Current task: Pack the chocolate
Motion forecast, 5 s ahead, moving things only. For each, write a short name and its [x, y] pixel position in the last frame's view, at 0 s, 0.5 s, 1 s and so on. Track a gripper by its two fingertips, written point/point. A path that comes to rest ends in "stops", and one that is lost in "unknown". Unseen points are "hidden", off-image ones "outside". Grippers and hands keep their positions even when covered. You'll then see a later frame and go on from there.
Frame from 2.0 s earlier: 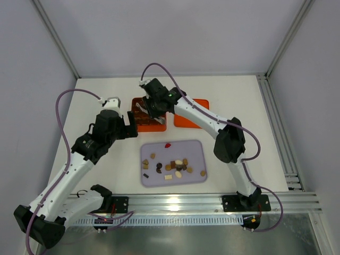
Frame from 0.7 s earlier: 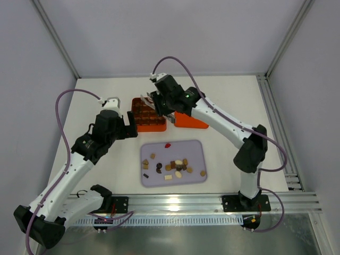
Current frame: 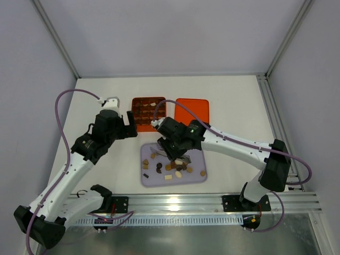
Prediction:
metal tongs: [170, 155] [168, 161] [168, 160] [168, 160] [169, 155] [170, 147] [168, 136] [160, 116] [157, 113] [157, 113] [169, 121]
tan square chocolate: [152, 156] [152, 156] [152, 156] [153, 155] [156, 151] [157, 142] [154, 131] [149, 110] [146, 107] stops
robot's right gripper: [170, 158]/[176, 153] [168, 164]/[173, 159] [166, 163]/[171, 158] [167, 162]/[171, 159] [168, 158]/[171, 155] [169, 153]/[173, 151] [169, 137]/[173, 134] [158, 116]/[162, 114] [155, 116]/[160, 114] [154, 116]/[160, 113] [168, 121]/[174, 118]

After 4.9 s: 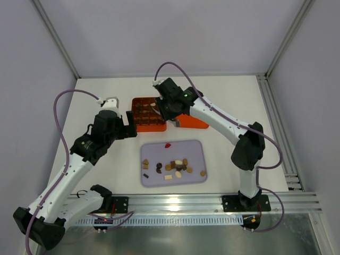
metal tongs: [166, 115] [182, 140] [182, 148] [181, 150] [181, 152] [180, 152] [180, 152] [180, 150] [180, 148] [178, 143] [172, 129]
red chocolate: [168, 145] [168, 145] [168, 145] [168, 145] [167, 147] [166, 147] [167, 147] [167, 146] [168, 144] [166, 139] [158, 123]
robot's right gripper: [163, 118]/[169, 116] [182, 145]/[187, 141] [181, 151]/[186, 147] [180, 153]/[186, 148] [180, 156]/[185, 152] [179, 155]/[184, 151] [178, 155]/[183, 151] [179, 154]/[183, 151] [180, 151]/[183, 148] [179, 148]/[182, 145] [170, 128]/[174, 125]

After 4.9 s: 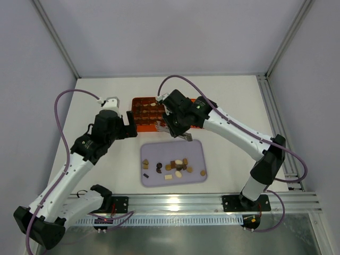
metal tongs: [173, 131] [168, 120] [163, 112] [163, 112] [164, 112] [163, 112] [168, 118] [181, 136] [195, 153] [199, 162] [198, 166]
red chocolate: [159, 126] [156, 115] [154, 106] [155, 106] [155, 106] [155, 106] hidden hidden [159, 105] stops
robot's right gripper: [173, 134]/[177, 131] [163, 117]/[167, 115] [162, 116]/[166, 114] [162, 114]/[166, 112] [162, 114]/[166, 112] [162, 116]/[167, 113] [162, 115]/[167, 113] [185, 122]/[191, 120] [198, 158]/[205, 155] [197, 166]/[204, 163] [196, 169]/[202, 166]

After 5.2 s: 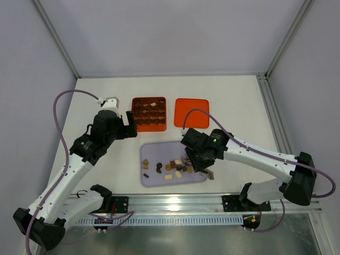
metal tongs: [198, 167] [198, 165] [194, 150] [179, 121] [171, 111] [169, 111] [172, 113] [183, 144] [187, 162] [186, 166] [185, 170]
tan oval chocolate: [186, 161] [187, 159] [183, 143] [170, 114] [163, 105] [161, 106] [161, 110] stops
robot's right gripper: [196, 170]/[201, 168] [197, 167]/[201, 165] [194, 153]/[198, 151] [177, 121]/[181, 120] [167, 115]/[171, 113] [166, 115]/[172, 113] [167, 114]/[173, 112] [183, 145]/[189, 142] [185, 169]/[191, 166] [184, 172]/[190, 168] [183, 173]/[189, 169]

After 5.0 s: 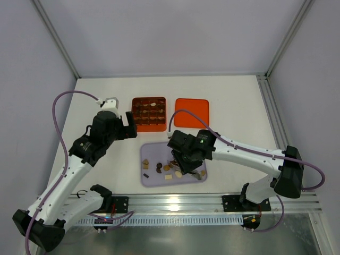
metal tongs: [185, 170] [183, 162] [181, 154] [170, 139] [157, 127] [147, 116] [151, 117] [154, 117] [173, 126] [194, 158] [194, 167]
brown rectangular chocolate: [174, 164] [172, 155] [171, 147] [159, 132] [147, 120] [137, 110] stops
robot's right gripper: [183, 173]/[189, 169] [184, 173]/[189, 170] [181, 160]/[185, 157] [163, 124]/[167, 123] [147, 121]/[151, 119] [146, 121]/[150, 119] [145, 121]/[150, 119] [146, 120]/[152, 118] [169, 126]/[175, 123] [192, 161]/[198, 157] [193, 171]/[198, 166]

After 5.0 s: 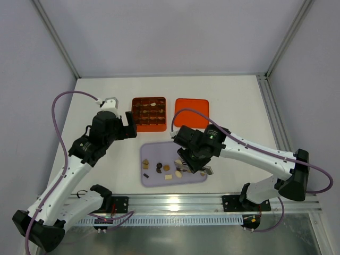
metal tongs: [194, 167] [192, 169] [192, 169] [192, 169] [192, 164] [170, 132] [159, 119] [156, 119] [154, 119] [162, 120] [185, 127]
dark round chocolate: [179, 168] [181, 166] [181, 165] [181, 165] [181, 160] [160, 126] [149, 113] [146, 113] stops
robot's right gripper: [193, 171]/[198, 166] [191, 173]/[196, 168] [192, 173]/[198, 168] [192, 173]/[196, 169] [192, 166]/[195, 163] [172, 135]/[175, 133] [152, 118]/[155, 117] [152, 121]/[155, 119] [152, 123]/[157, 120] [153, 121]/[158, 118] [182, 130]/[189, 126]

